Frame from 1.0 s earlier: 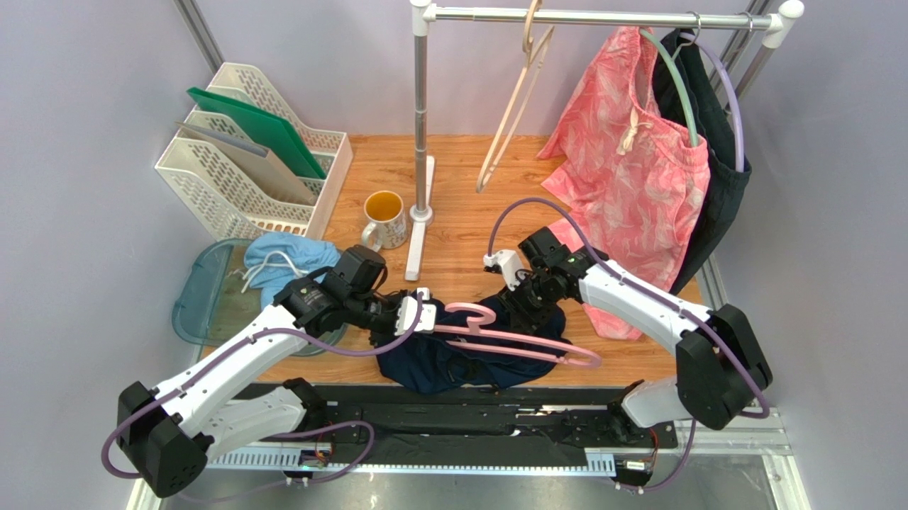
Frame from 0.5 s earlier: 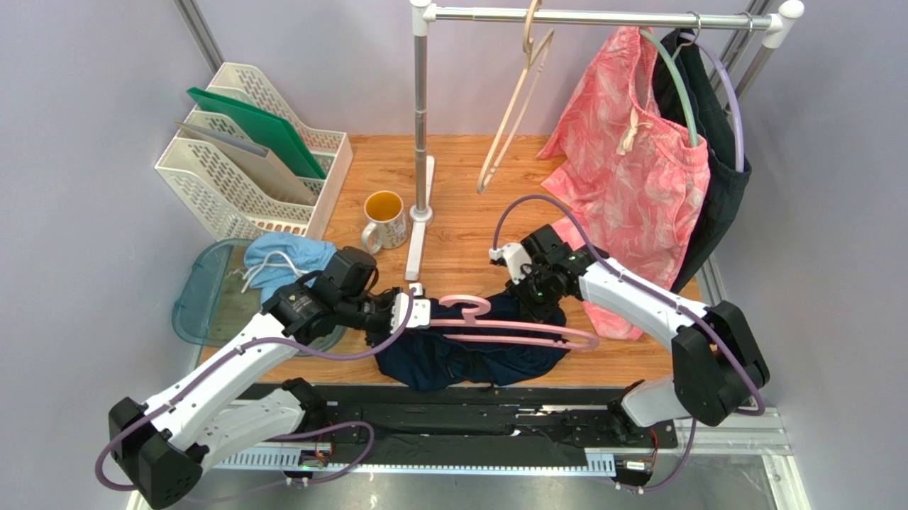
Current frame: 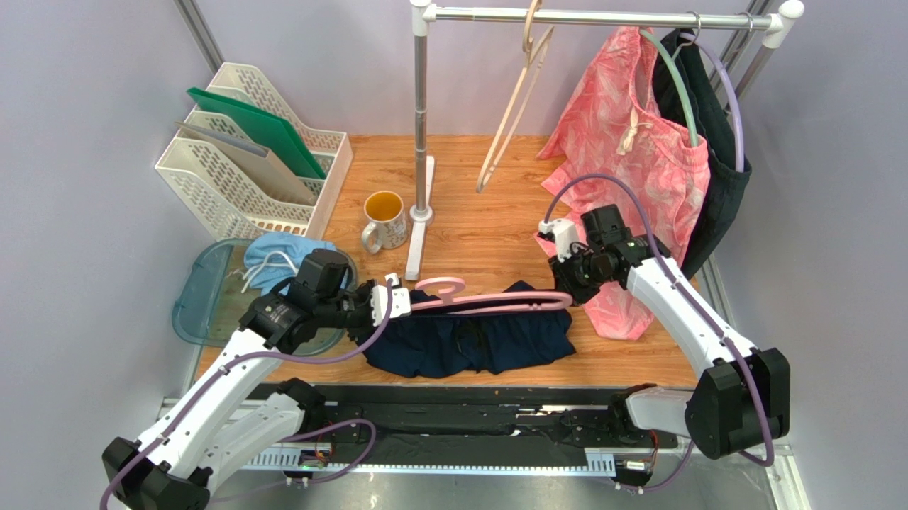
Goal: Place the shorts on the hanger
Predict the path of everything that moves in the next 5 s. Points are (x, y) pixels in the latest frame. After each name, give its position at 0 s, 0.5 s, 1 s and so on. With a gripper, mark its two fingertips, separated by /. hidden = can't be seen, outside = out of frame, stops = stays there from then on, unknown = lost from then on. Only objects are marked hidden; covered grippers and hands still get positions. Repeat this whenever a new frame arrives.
navy shorts: (468, 333) (469, 330) (470, 325) (473, 326) (479, 325) (494, 322) (521, 314) (560, 298) (597, 216) (591, 169) (583, 156)
pink hanger: (461, 302) (464, 299) (472, 291) (478, 294) (485, 296) (502, 301) (544, 283) (591, 243) (624, 140) (624, 89) (620, 68)
robot's left gripper: (391, 316)/(392, 318) (391, 311)/(391, 313) (406, 300)/(407, 302) (414, 307)/(414, 310) (415, 309)/(416, 311) (406, 297)/(408, 314) (406, 264)/(411, 303) stops
robot's right gripper: (560, 301)/(560, 301) (566, 293)/(566, 293) (545, 291)/(562, 269) (504, 301)/(509, 270) (495, 296)/(495, 293) (518, 304)/(518, 304) (559, 290)/(559, 290) (602, 255)/(602, 255) (630, 154)/(630, 154) (625, 105)/(625, 105) (617, 91)/(617, 91)

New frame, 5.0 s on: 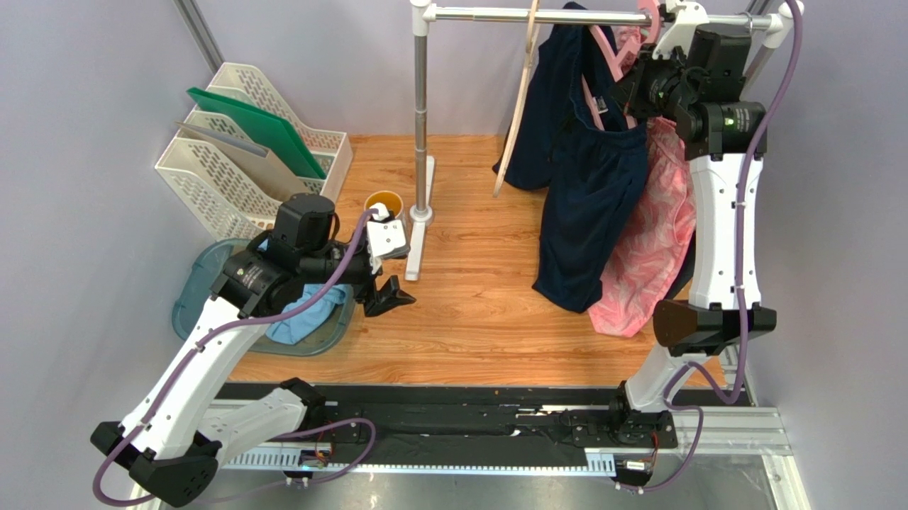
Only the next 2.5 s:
navy shorts: (582, 156) (598, 163) (614, 169) stops
pink hanger: (619, 68) (645, 68) (650, 78) stops
pink patterned shorts: (637, 181) (646, 181) (651, 188) stops
robot's left gripper: (407, 258)/(416, 298) (397, 249)/(413, 284) (379, 226)/(404, 251) (351, 203)/(382, 224) (310, 262)/(348, 286) unknown
robot's right gripper: (618, 91)/(618, 91) (644, 88)/(646, 89) (637, 79)/(680, 80) (602, 153)/(643, 143) (577, 275)/(610, 255) unknown

